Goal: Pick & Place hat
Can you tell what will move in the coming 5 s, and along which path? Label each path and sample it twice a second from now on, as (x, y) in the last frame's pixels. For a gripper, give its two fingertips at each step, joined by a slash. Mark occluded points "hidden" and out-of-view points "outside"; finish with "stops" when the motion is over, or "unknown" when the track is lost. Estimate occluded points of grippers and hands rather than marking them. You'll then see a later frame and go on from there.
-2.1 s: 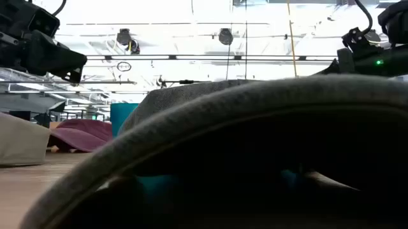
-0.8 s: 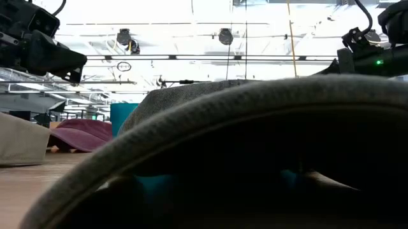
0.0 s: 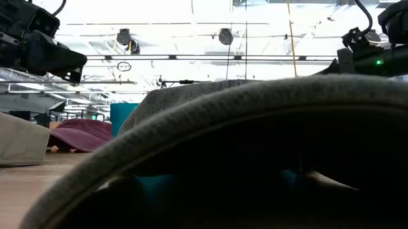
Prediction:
robot's left gripper: (88, 61)/(86, 60) (88, 61)/(86, 60) (88, 61)/(86, 60) (88, 61)/(86, 60) (94, 21)/(92, 19) (112, 26)/(112, 25) (155, 44)/(155, 43) (176, 80)/(177, 77) (185, 112)/(186, 111) (179, 128)/(180, 125) (182, 130)/(183, 129)
robot's right gripper: (310, 90)/(310, 90) (310, 90)/(310, 90) (310, 90)/(310, 90) (310, 90)/(310, 90) (310, 90)/(310, 90) (311, 80)/(311, 80) (312, 66)/(312, 66) (308, 51)/(308, 51) (308, 50)/(308, 50) (308, 52)/(308, 52) (307, 62)/(307, 62)

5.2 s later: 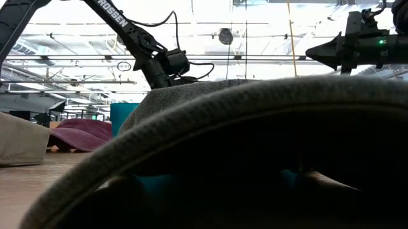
dark gray cap: hidden hidden (201, 59) (216, 74) hidden hidden hidden hidden hidden hidden hidden
robot's left gripper: (184, 128)/(184, 128) (189, 97)/(189, 97) (195, 31)/(195, 31) (208, 72)/(208, 72) (207, 100)/(206, 100) (209, 99)/(208, 98) (203, 76)/(201, 70) (127, 83)/(124, 80) (93, 107)/(88, 103) outside outside
robot's right gripper: (307, 63)/(307, 63) (308, 60)/(308, 60) (310, 50)/(310, 50) (311, 46)/(311, 46) (310, 48)/(310, 48) (309, 49)/(309, 49) (311, 41)/(311, 41) (308, 48)/(308, 48) (308, 49)/(308, 49) (309, 43)/(309, 43) (309, 42)/(309, 42)

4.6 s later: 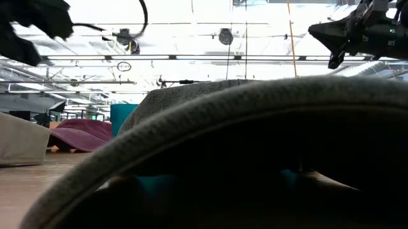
beige visor: (16, 139) (16, 139) (16, 139) (16, 139) (16, 139) (14, 140) (13, 141) (20, 114) (53, 73) (106, 66) (125, 84)
robot's left gripper: outside outside outside outside outside outside outside outside (33, 53)/(31, 52) (105, 56)/(104, 57) (116, 77)/(116, 78)

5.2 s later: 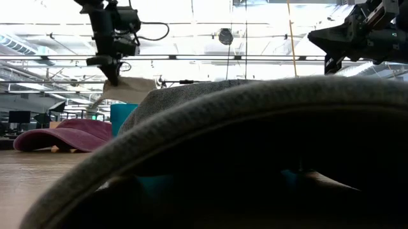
beige visor: (126, 92) (118, 113) (117, 122) (116, 132) stops
robot's left gripper: (117, 87)/(117, 87) (111, 109)/(111, 109) (109, 112)/(109, 112) (110, 111)/(108, 113) (121, 100)/(121, 102) (158, 42)/(157, 39) (150, 39)/(148, 34) (144, 21)/(142, 16) (139, 21)/(137, 15) (138, 34)/(134, 27) (133, 34)/(127, 26)
robot's right gripper: (309, 49)/(309, 49) (306, 55)/(306, 55) (306, 55)/(306, 55) (306, 55)/(306, 55) (306, 55)/(306, 55) (310, 31)/(310, 31) (292, 19)/(292, 19) (223, 0)/(223, 0) outside outside (202, 46)/(206, 65)

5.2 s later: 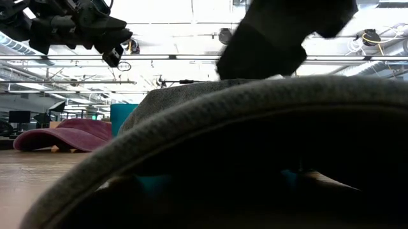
gray cap: (236, 156) (232, 155) (254, 159) (223, 93) (193, 27) (203, 67) (214, 108) (212, 124) (211, 123) (211, 123) (210, 126)
robot's left gripper: (133, 33)/(127, 26) (133, 34)/(128, 27) (133, 38)/(128, 31) (134, 39)/(129, 32) (134, 37)/(129, 30) (134, 38)/(129, 31) (134, 39)/(129, 32) (136, 43)/(132, 37) (135, 45)/(131, 39) stops
robot's right gripper: (216, 77)/(220, 92) (204, 72)/(209, 90) (225, 108)/(227, 117) outside outside (197, 52)/(197, 52) (205, 91)/(205, 91) (204, 92)/(204, 92) (196, 46)/(198, 51) (197, 76)/(200, 81) (193, 97)/(194, 100)

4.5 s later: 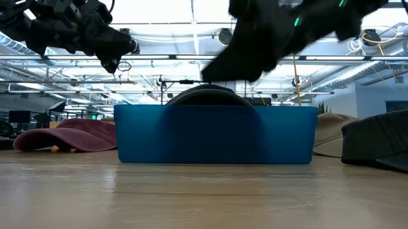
black cap: (385, 141) (385, 141) (385, 141) (385, 141) (385, 141) (385, 141) (385, 142) (387, 142) (370, 84) (266, 31) (232, 77)
robot's right gripper: (197, 76)/(200, 81) (193, 97)/(194, 100) (191, 116)/(193, 118) (195, 42)/(195, 48) (300, 7)/(292, 19) outside outside outside outside outside (221, 61)/(221, 62)

